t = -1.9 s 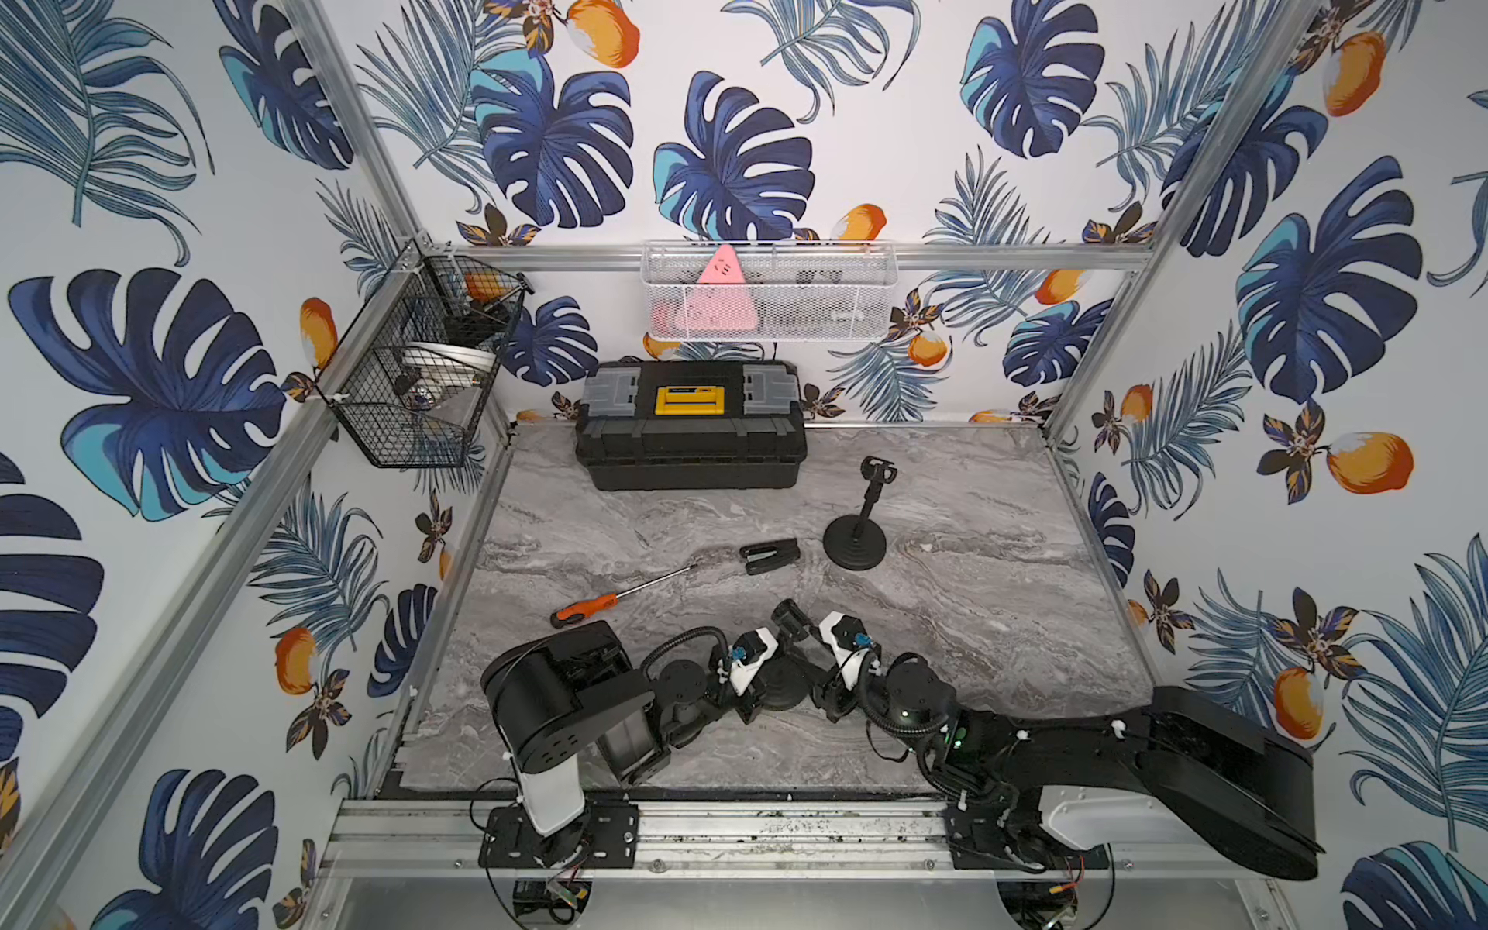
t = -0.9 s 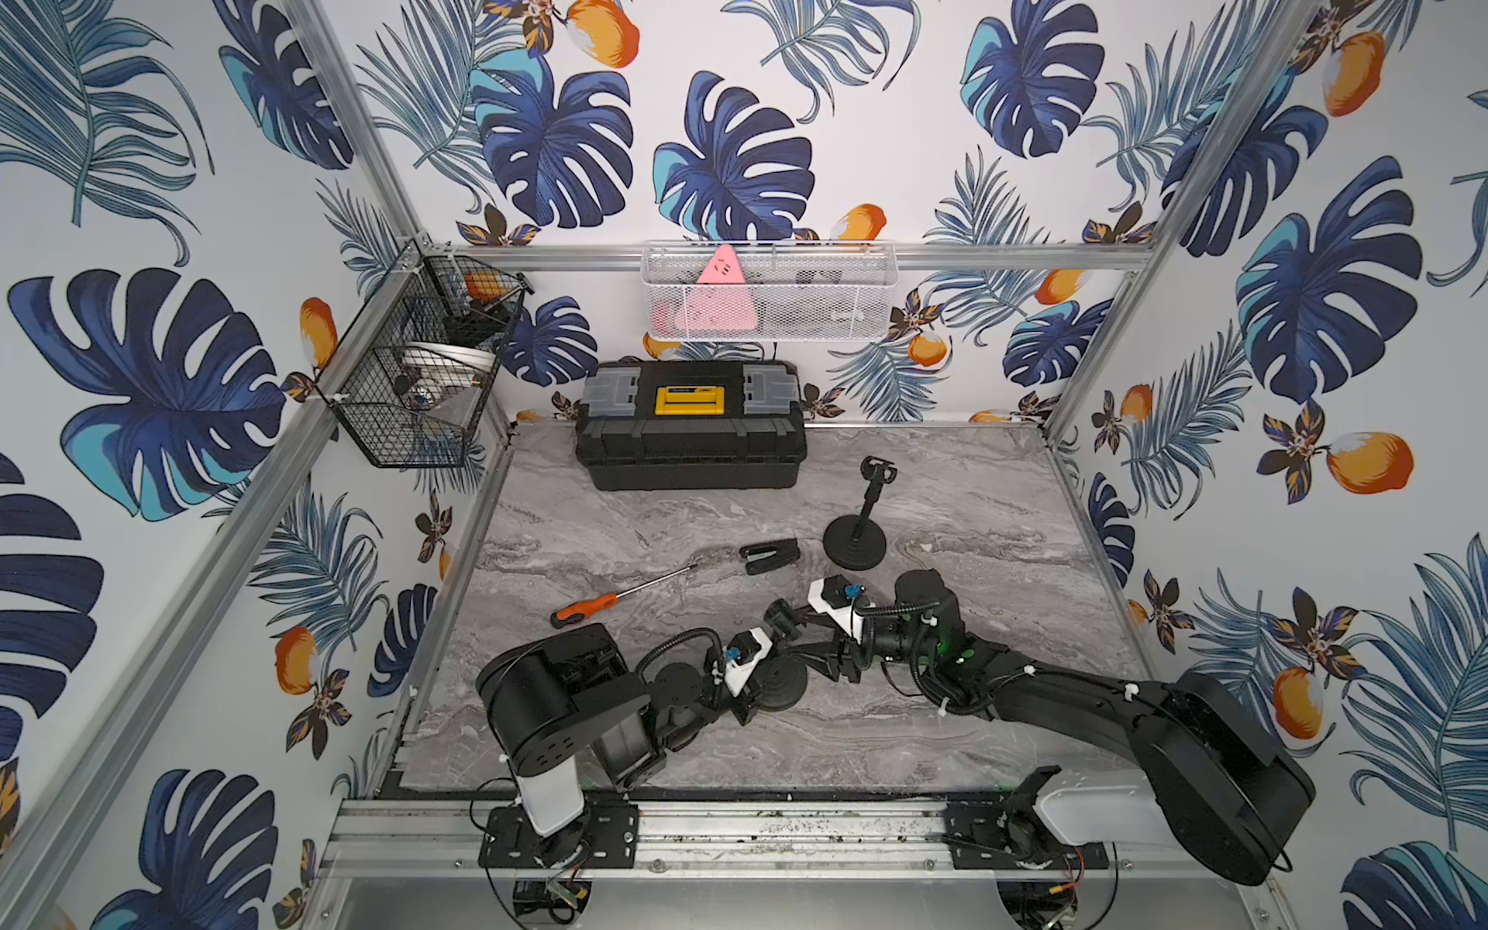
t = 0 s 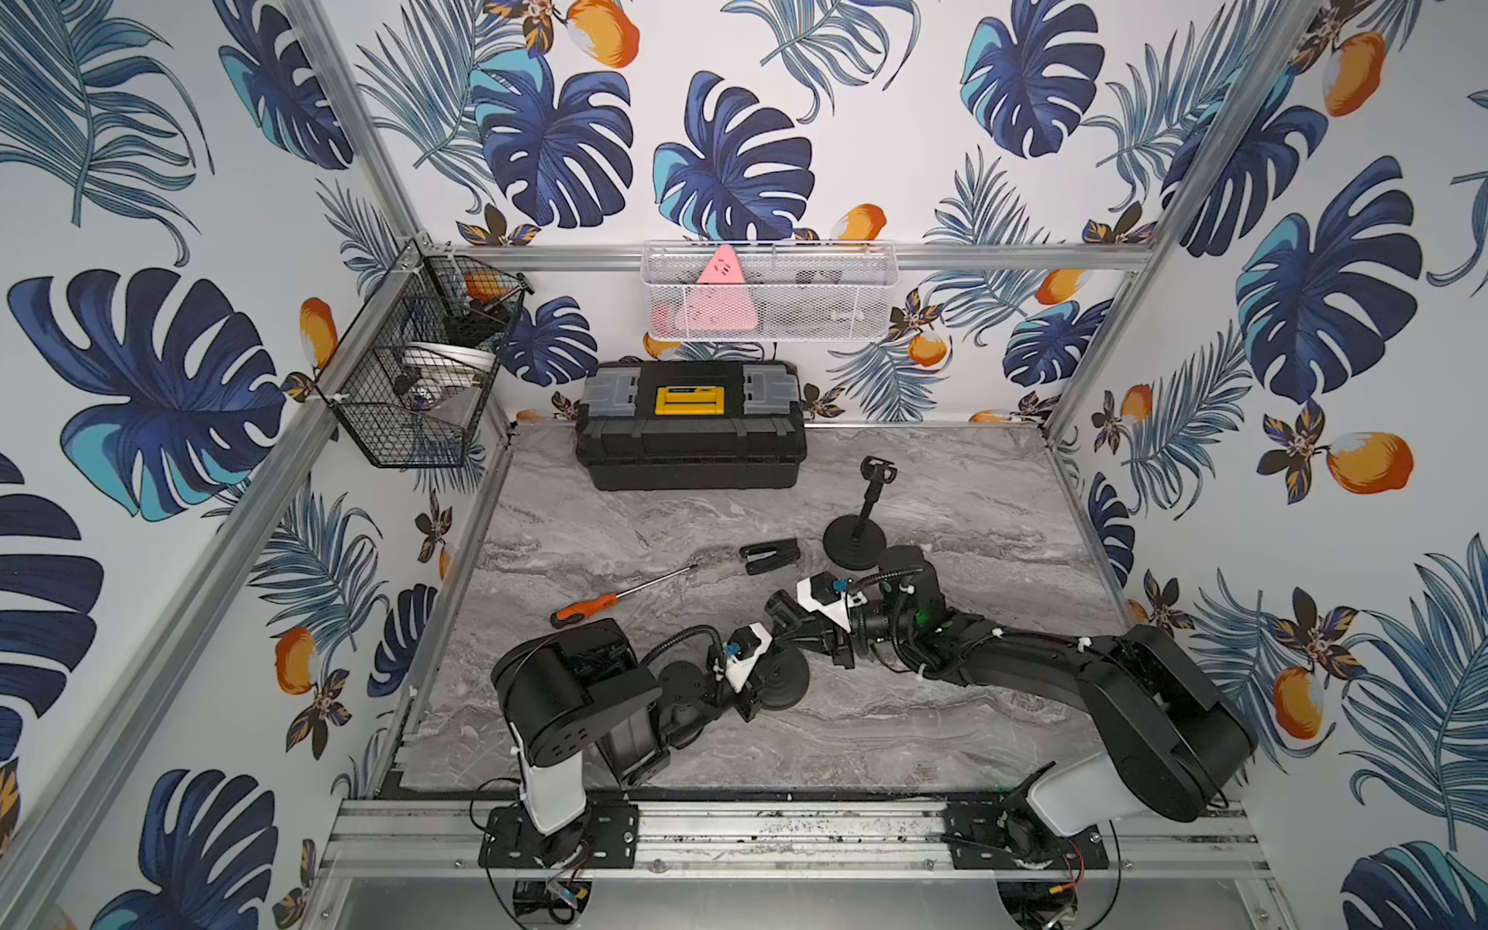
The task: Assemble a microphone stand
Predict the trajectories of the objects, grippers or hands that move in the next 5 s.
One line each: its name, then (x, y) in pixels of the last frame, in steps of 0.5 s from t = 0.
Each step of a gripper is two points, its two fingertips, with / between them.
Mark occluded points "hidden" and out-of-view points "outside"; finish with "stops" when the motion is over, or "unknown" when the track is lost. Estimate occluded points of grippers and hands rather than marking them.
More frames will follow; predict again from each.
robot's right gripper: (775, 637)/(775, 630) (786, 640)/(788, 627) (782, 636)/(787, 624) (780, 635)/(790, 625) (787, 630)/(797, 622) (806, 654)/(829, 628) (797, 650)/(805, 616) (790, 645)/(791, 619) (790, 639)/(790, 627) stops

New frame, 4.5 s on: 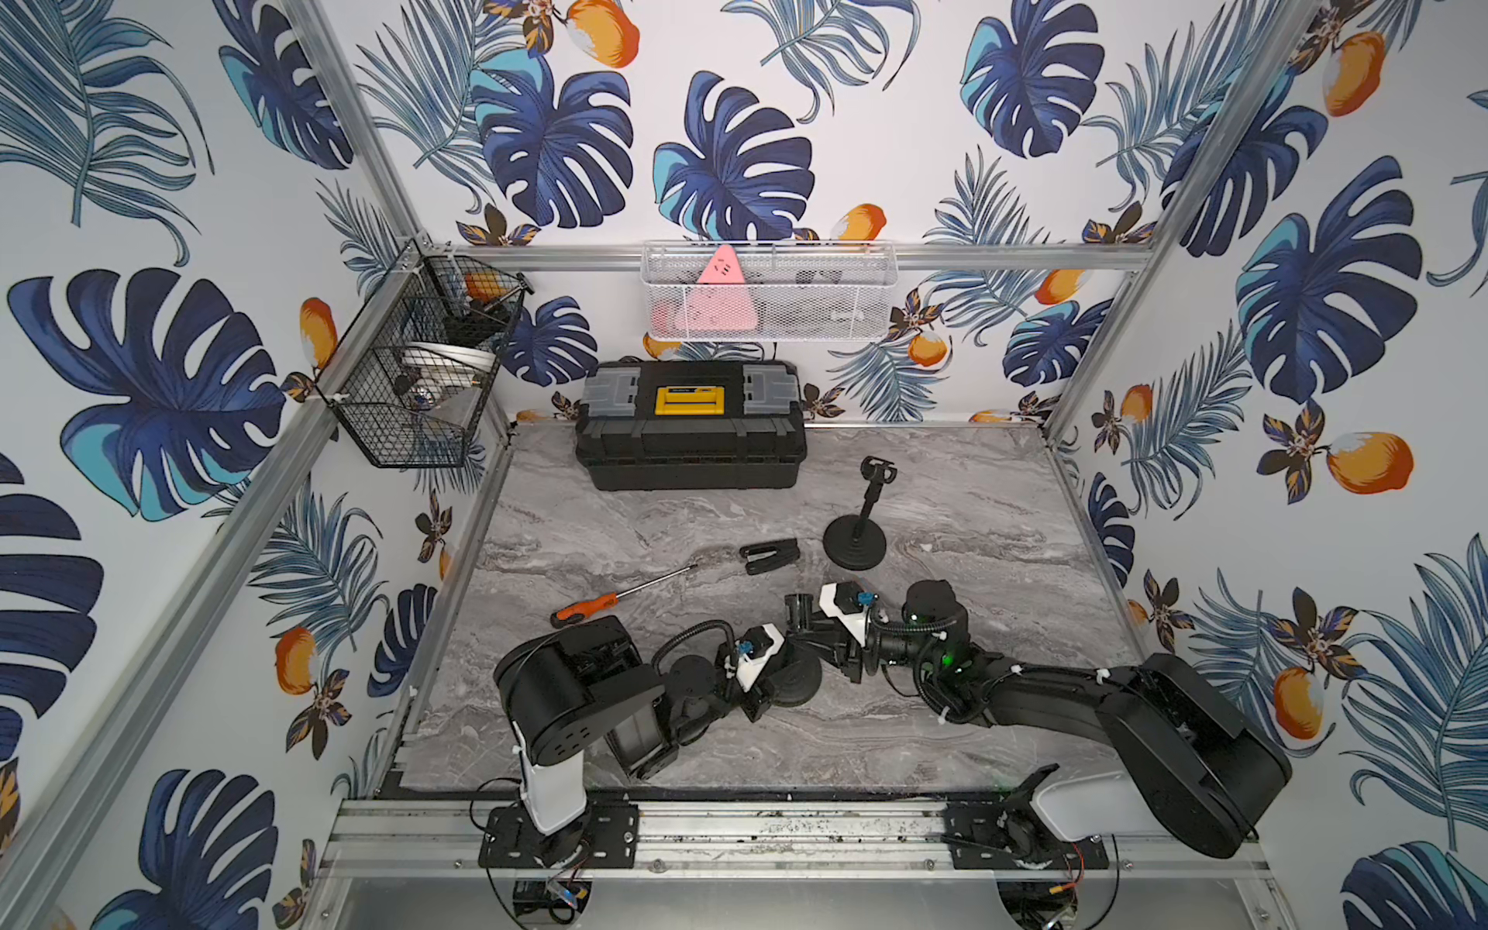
robot's right gripper: (791, 636)/(794, 624) (781, 635)/(789, 625) (783, 630)/(794, 623) (784, 632)/(794, 625) (809, 653)/(836, 626) (805, 665)/(824, 619) (805, 646)/(812, 610) (800, 643)/(802, 617) (794, 650)/(791, 623) (786, 635)/(785, 627) (787, 650)/(787, 637)

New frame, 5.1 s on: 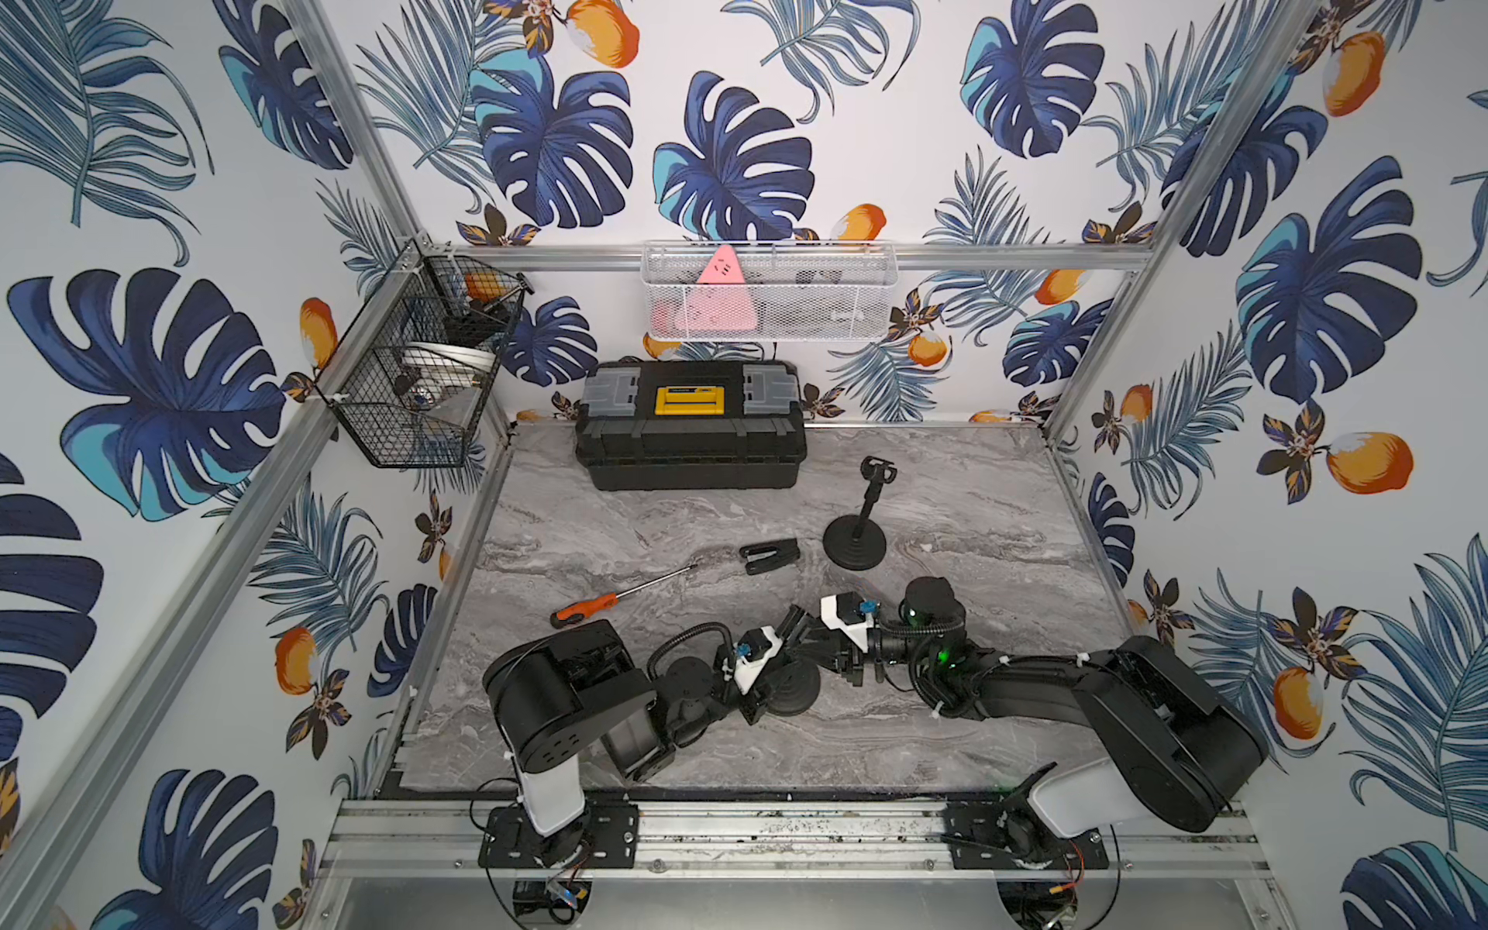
robot's right gripper: (786, 649)/(787, 636) (781, 640)/(785, 628) (773, 635)/(781, 625) (774, 642)/(793, 626) (811, 660)/(831, 627) (798, 656)/(802, 618) (786, 649)/(785, 625) (782, 642)/(781, 633) (777, 653)/(779, 640) (771, 643)/(777, 632) (769, 645)/(784, 628)

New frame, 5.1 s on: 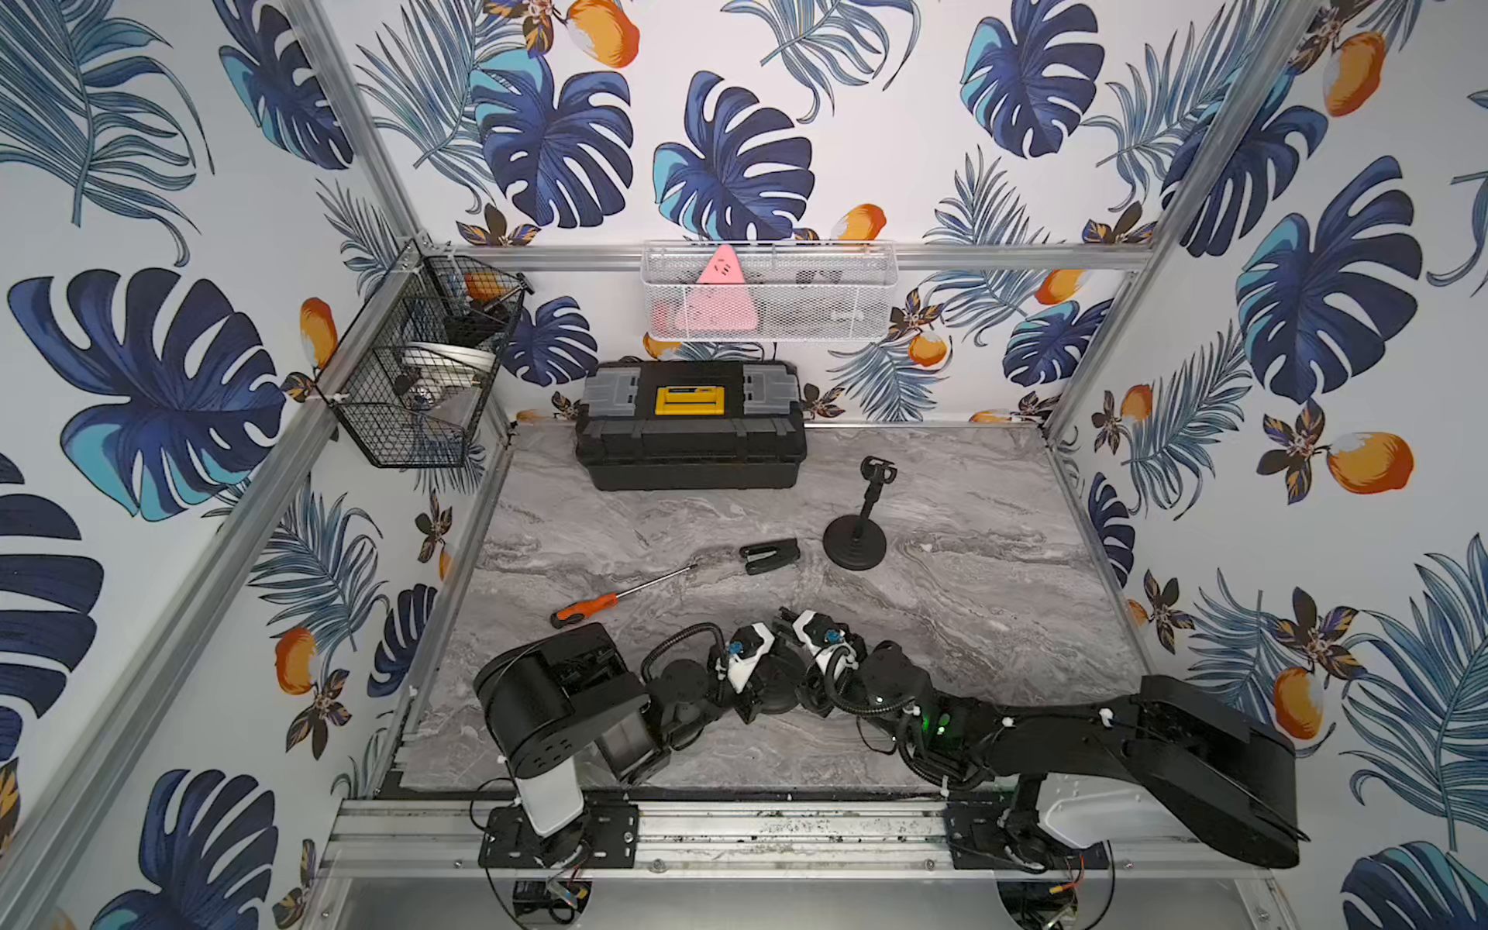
robot's right gripper: (773, 658)/(801, 627) (806, 649)/(823, 620) (782, 659)/(785, 625) (778, 651)/(777, 631) (776, 645)/(775, 632) (775, 658)/(777, 644) (771, 656)/(777, 644) (774, 648)/(783, 638) (815, 652)/(837, 626) (801, 655)/(814, 617) (797, 650)/(797, 615)

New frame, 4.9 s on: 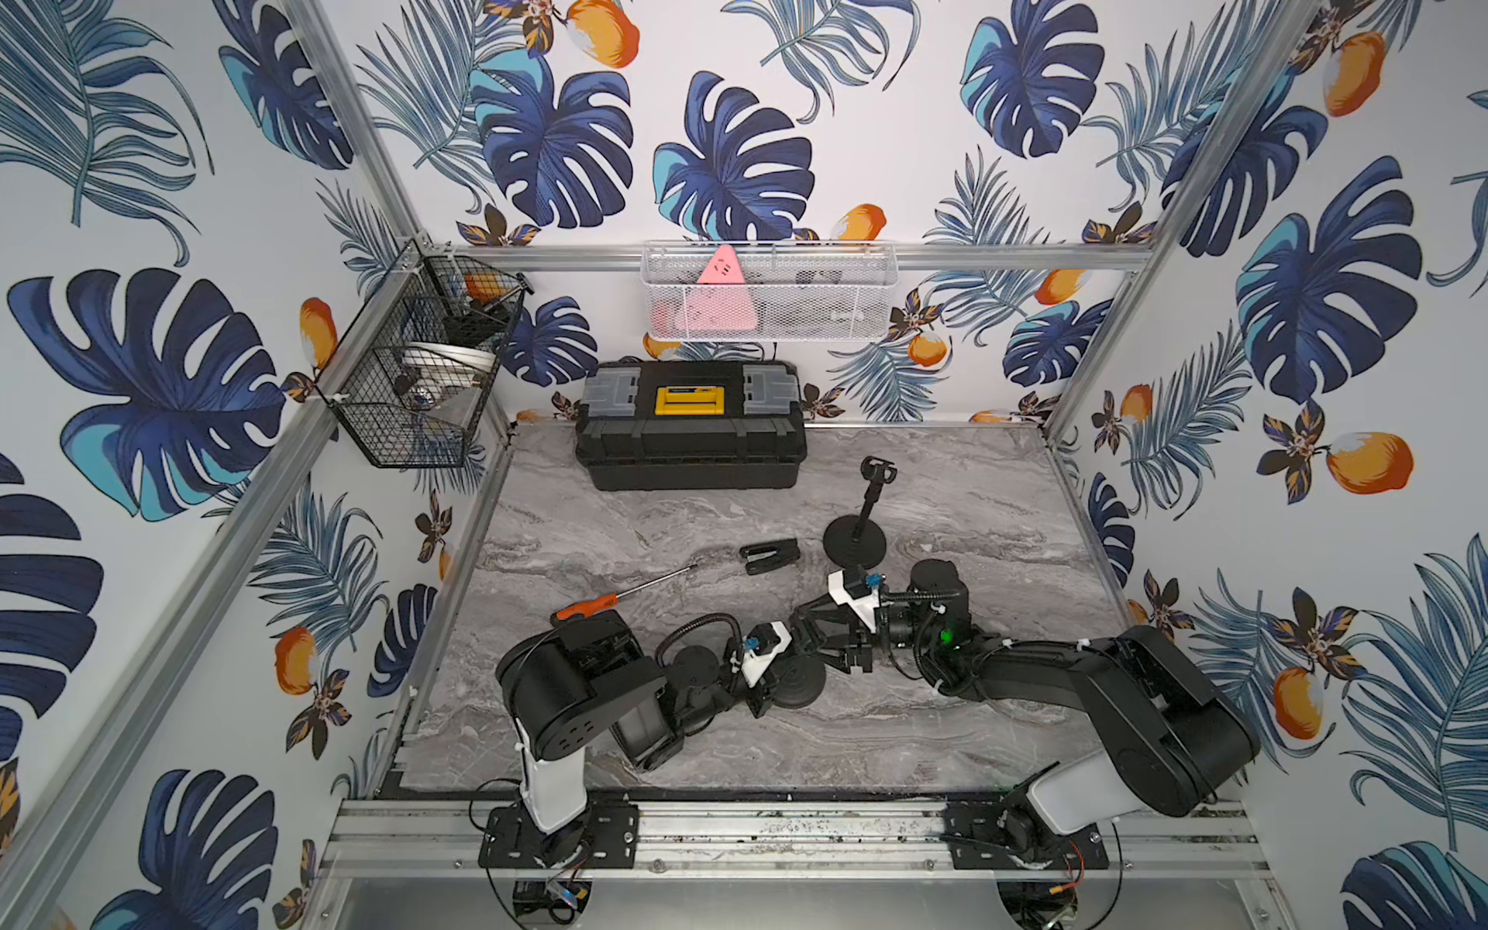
robot's right gripper: (796, 647)/(797, 612) (797, 647)/(797, 617) (798, 634)/(798, 621) (788, 642)/(791, 628) (788, 635)/(797, 624) (786, 628)/(797, 619) (783, 653)/(811, 626) (820, 636)/(835, 609) (800, 652)/(804, 616) (794, 643)/(793, 612) (790, 631)/(790, 621)

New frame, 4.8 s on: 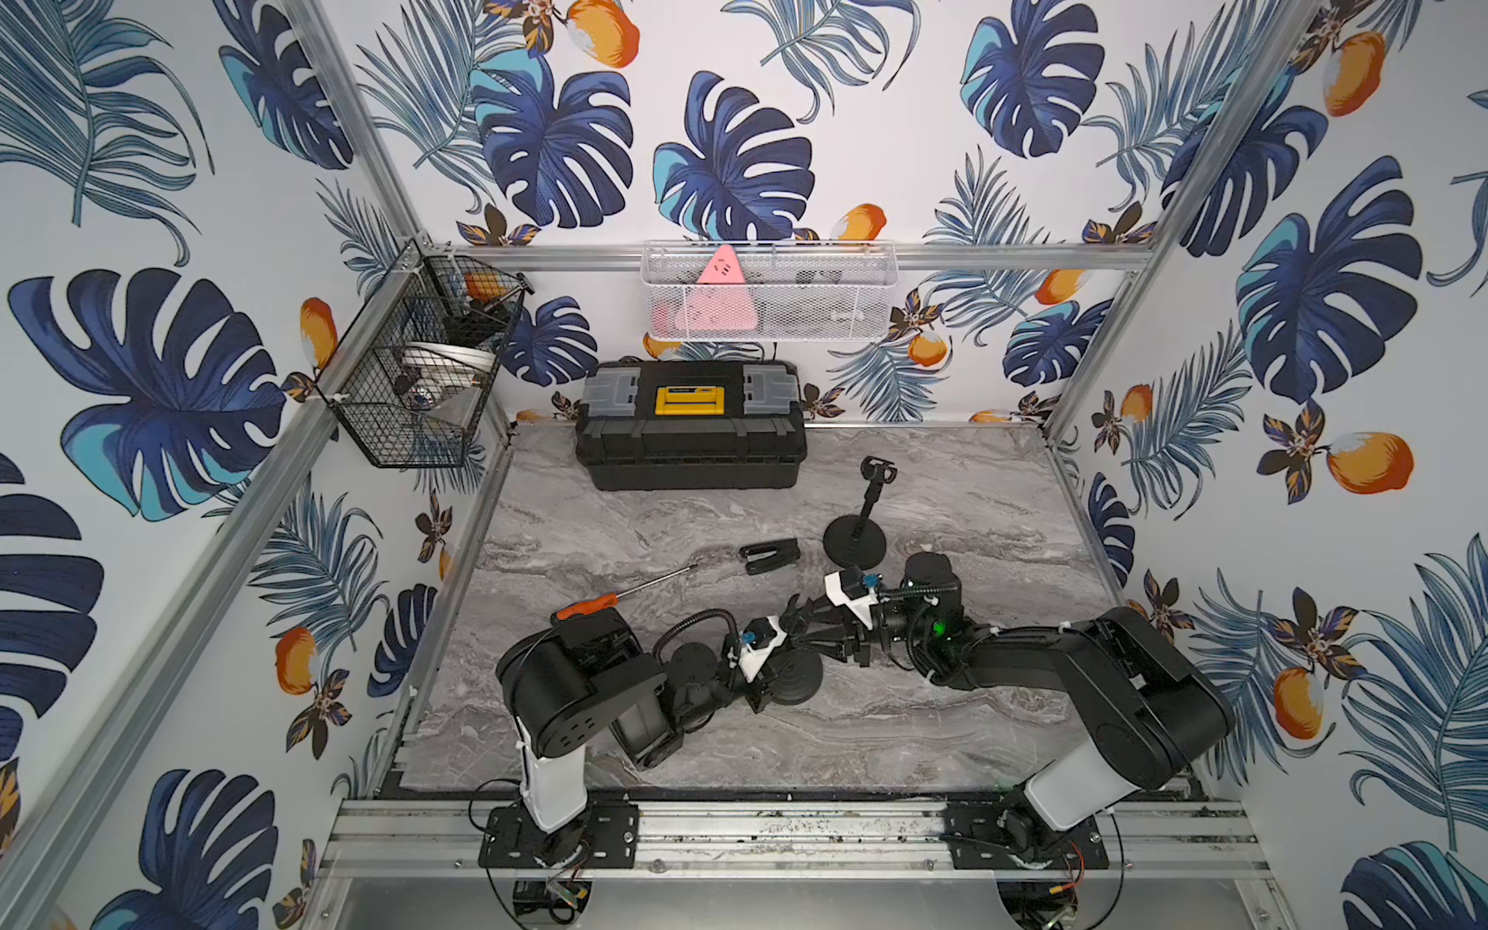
round black stand base: (790, 672) (790, 674) (790, 676) (788, 677) (790, 670) (804, 649) (808, 630) (812, 612) (821, 624) (830, 653) (830, 664)
black stand pole: (795, 635) (793, 635) (791, 636) (790, 637) (795, 632) (804, 607) (814, 582) (824, 556) (831, 570) (835, 606) (836, 623)
robot's left gripper: (795, 642)/(801, 652) (794, 642)/(802, 653) (788, 644)/(798, 659) (783, 645)/(793, 660) (769, 637)/(784, 656) (736, 619)/(769, 646) (731, 603)/(770, 625) (731, 611)/(767, 619) (744, 610)/(780, 629) (769, 627)/(799, 664) (792, 636)/(817, 678)
robot's right gripper: (792, 640)/(790, 617) (791, 635)/(791, 623) (785, 646)/(788, 633) (787, 639)/(794, 628) (790, 632)/(800, 622) (797, 606)/(807, 597) (823, 555)/(833, 546) (822, 543)/(832, 534) (823, 578)/(832, 569) (830, 611)/(838, 602) (830, 622)/(838, 613)

